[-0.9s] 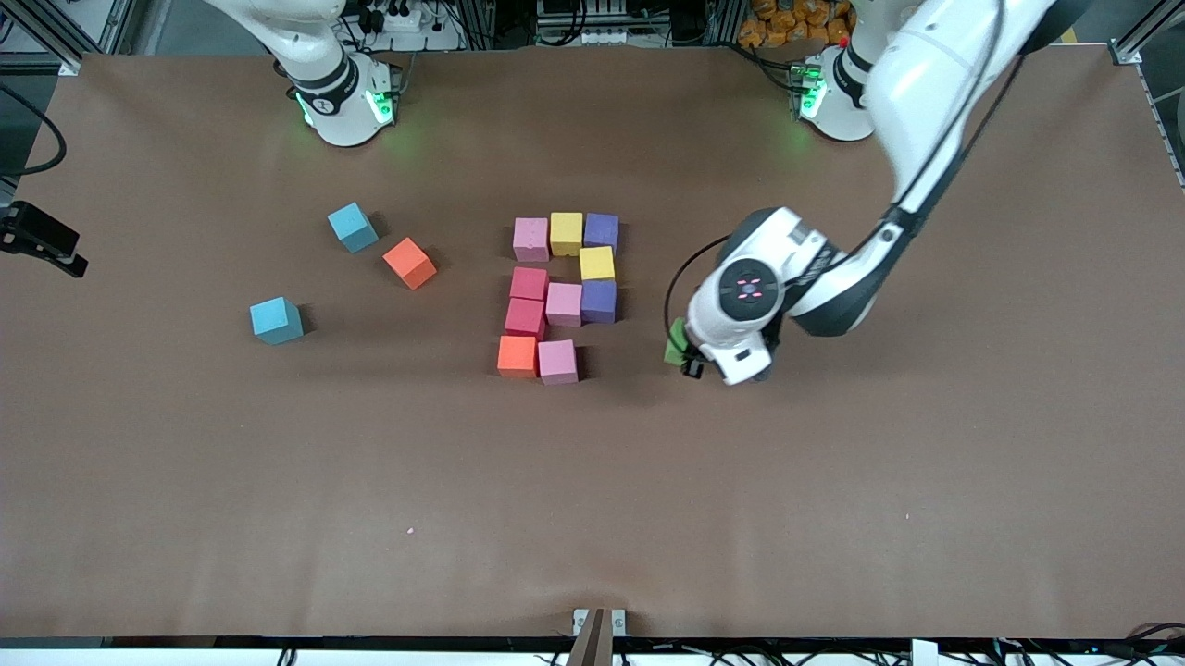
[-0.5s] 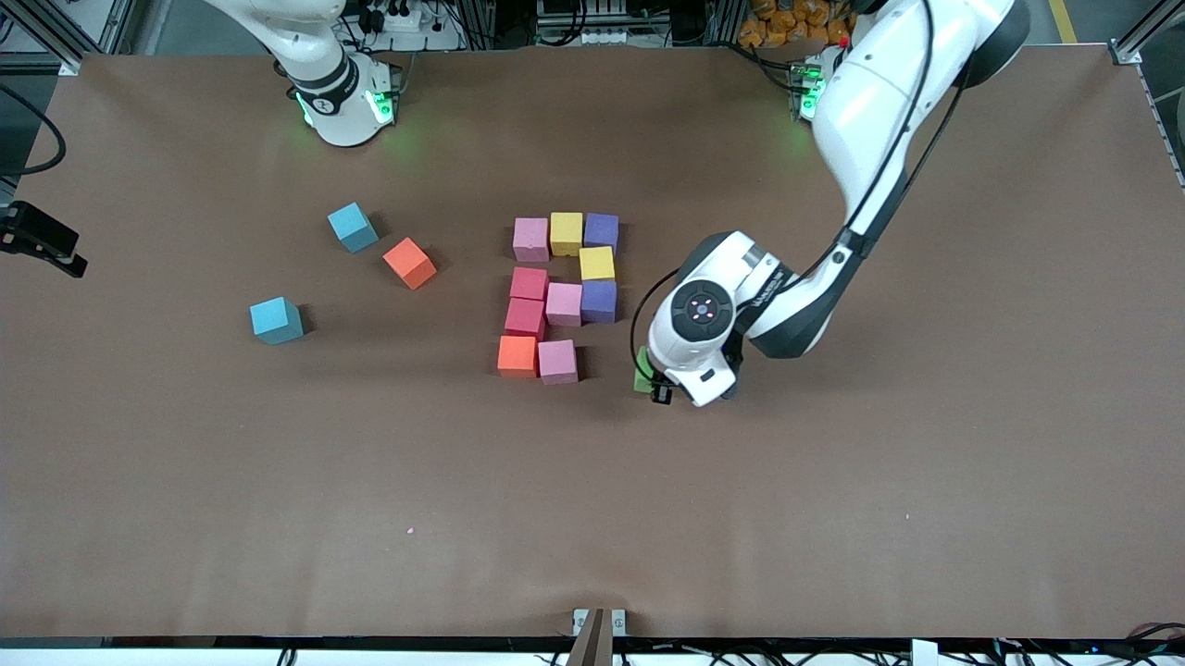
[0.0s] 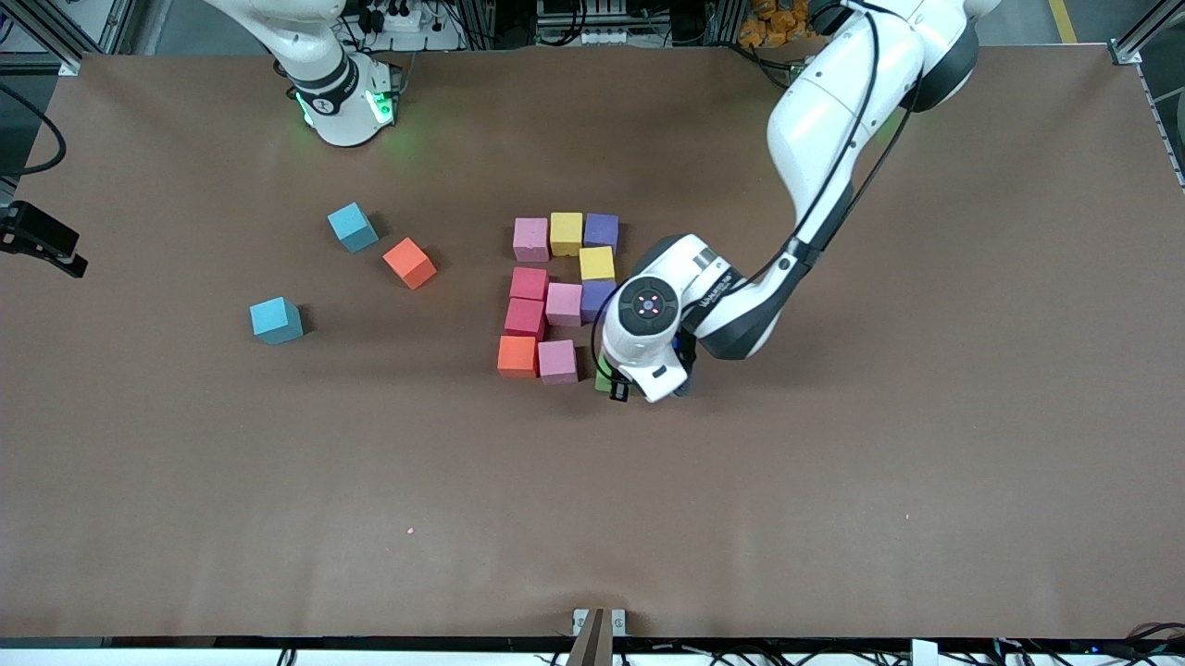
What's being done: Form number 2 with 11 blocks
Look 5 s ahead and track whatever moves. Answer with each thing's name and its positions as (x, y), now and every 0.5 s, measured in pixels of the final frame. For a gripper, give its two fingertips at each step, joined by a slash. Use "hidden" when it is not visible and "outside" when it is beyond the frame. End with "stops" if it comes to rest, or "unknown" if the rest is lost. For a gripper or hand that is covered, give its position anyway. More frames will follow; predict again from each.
robot's left gripper: (616, 384)/(620, 356) (609, 376)/(612, 348) (598, 371)/(602, 344) (593, 380)/(597, 353) (592, 380)/(597, 353) (597, 394)/(604, 349) (592, 394)/(599, 347) (617, 387)/(624, 336) (759, 409)/(770, 349) (865, 374)/(901, 321) (913, 304)/(971, 268)
robot's right gripper: outside/(81, 270) outside/(81, 270) outside/(81, 270) outside/(81, 270) outside/(81, 270) (13, 266)/(96, 266) (20, 267)/(102, 267) stops

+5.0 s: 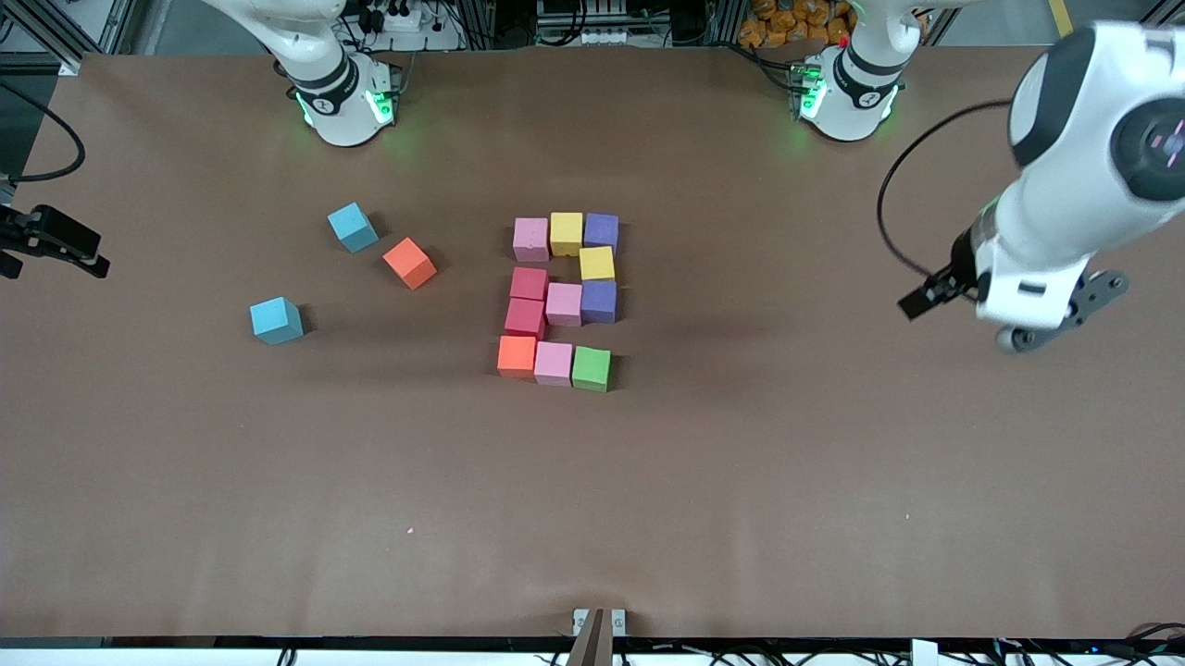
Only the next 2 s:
robot's left gripper: (910, 311)/(966, 272) (946, 255)/(1017, 236) (956, 220)/(1036, 219) (964, 212)/(1046, 215) (962, 206)/(1043, 208)

